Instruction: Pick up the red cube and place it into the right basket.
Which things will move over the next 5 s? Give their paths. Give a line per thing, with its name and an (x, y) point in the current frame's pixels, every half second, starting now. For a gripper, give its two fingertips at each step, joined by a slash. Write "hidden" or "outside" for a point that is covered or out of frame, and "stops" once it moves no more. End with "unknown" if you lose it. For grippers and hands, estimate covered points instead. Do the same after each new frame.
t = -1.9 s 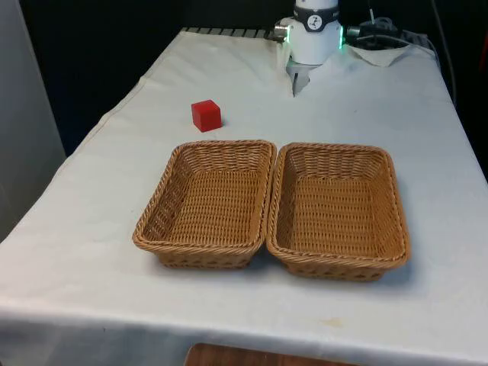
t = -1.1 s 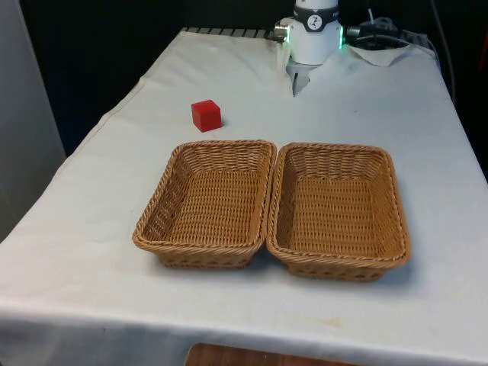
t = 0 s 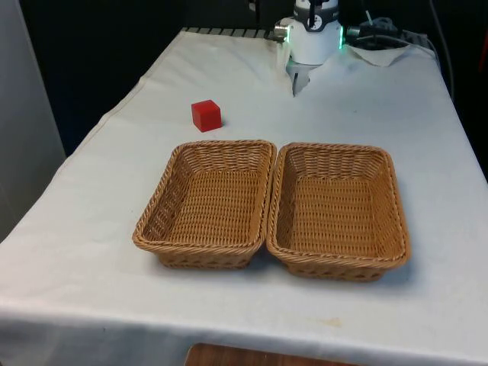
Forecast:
black robot gripper: (257, 22)/(311, 25) (252, 36)/(303, 38) (246, 43)/(294, 46) (239, 50)/(285, 53) (233, 50)/(278, 53) (224, 59)/(267, 63) (221, 69)/(261, 74) (216, 70)/(252, 77) (210, 71)/(244, 79) (202, 74)/(233, 85) (198, 85)/(226, 98)

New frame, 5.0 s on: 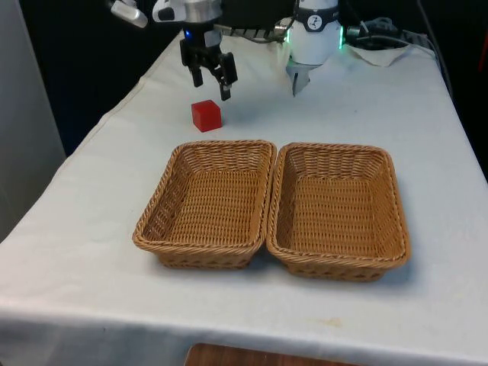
red cube: (207, 116) (207, 116) (207, 116) (207, 116) (205, 116) (197, 111) (187, 103) (177, 100) (168, 101) (160, 109) (155, 120)
black robot gripper: (198, 85)/(226, 98) (196, 92)/(221, 107) (195, 99)/(217, 116) (194, 103)/(212, 119) (194, 106)/(208, 120) (189, 103)/(201, 116) (177, 94)/(191, 107) (167, 90)/(182, 105) (156, 89)/(173, 106) (147, 96)/(164, 115) (142, 106)/(161, 127)

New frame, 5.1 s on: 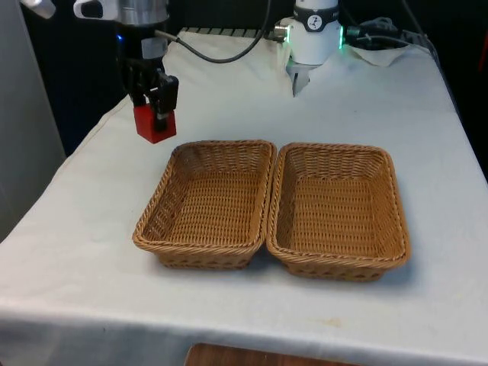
red cube: (155, 123) (162, 132) (194, 144) (220, 161) (224, 179) (224, 191) (222, 201) stops
black robot gripper: (141, 108)/(160, 130) (148, 117)/(170, 140) (178, 128)/(202, 152) (203, 146)/(230, 170) (207, 163)/(233, 188) (207, 173)/(239, 197) (202, 170)/(247, 192) (209, 153)/(259, 174) (230, 137)/(283, 158) (249, 123)/(304, 143) (261, 116)/(316, 135)

